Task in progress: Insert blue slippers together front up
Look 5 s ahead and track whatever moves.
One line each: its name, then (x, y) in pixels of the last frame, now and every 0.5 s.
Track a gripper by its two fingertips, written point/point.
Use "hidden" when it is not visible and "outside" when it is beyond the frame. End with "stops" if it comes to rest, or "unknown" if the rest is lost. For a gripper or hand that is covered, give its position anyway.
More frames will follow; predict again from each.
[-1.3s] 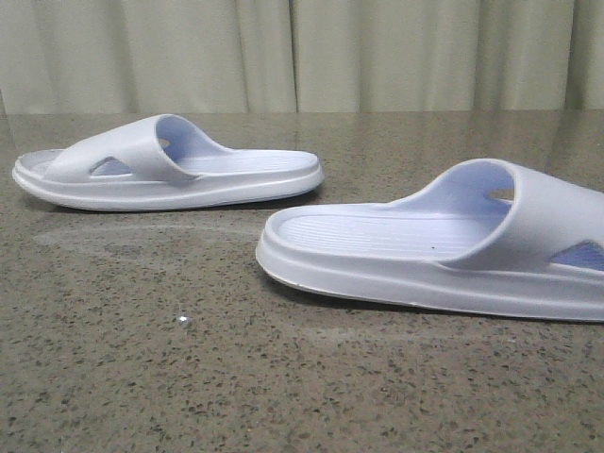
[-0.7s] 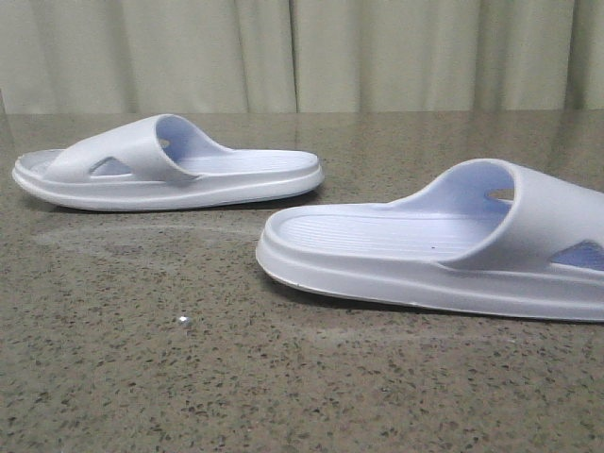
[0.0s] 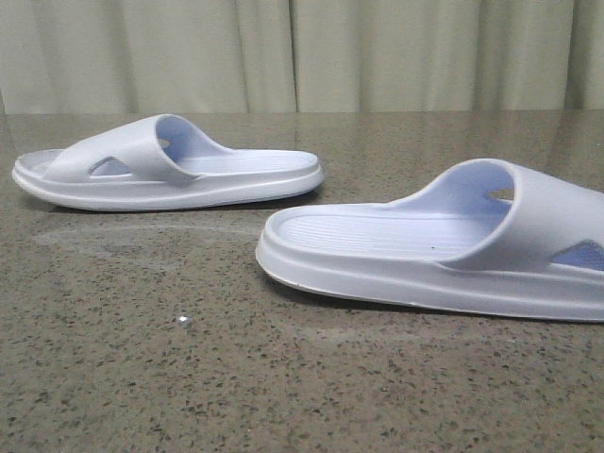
left gripper: outside outside outside outside outside outside outside outside outside (38, 129)/(4, 165) (47, 140)/(20, 175)

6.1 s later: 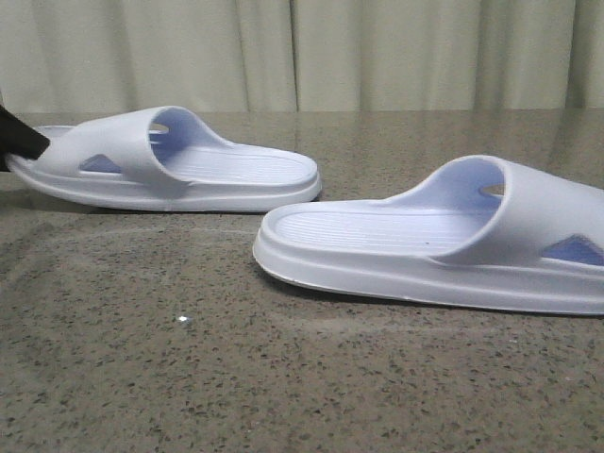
pale blue slipper: (161, 164) (106, 135) (138, 56) (172, 82) (184, 125) (180, 138) (192, 141) (201, 150) (201, 158) (202, 164) (204, 170)
pale blue slipper: (473, 243) (468, 156) (424, 22) (398, 50) (349, 93) (290, 103) (315, 114) (323, 126) (313, 128) (309, 127) (305, 126)
left gripper: (46, 147)/(23, 166) outside outside (42, 63)/(21, 91) (54, 82)/(31, 106) (62, 88)/(40, 110) (72, 87)/(49, 109) (81, 108)/(58, 128) (83, 116)/(59, 139) outside outside
right gripper: outside outside outside (536, 42)/(561, 60) (485, 81)/(509, 95) (415, 82)/(437, 94) (439, 50)/(456, 80) (477, 32)/(491, 71) (486, 30)/(500, 69) outside outside

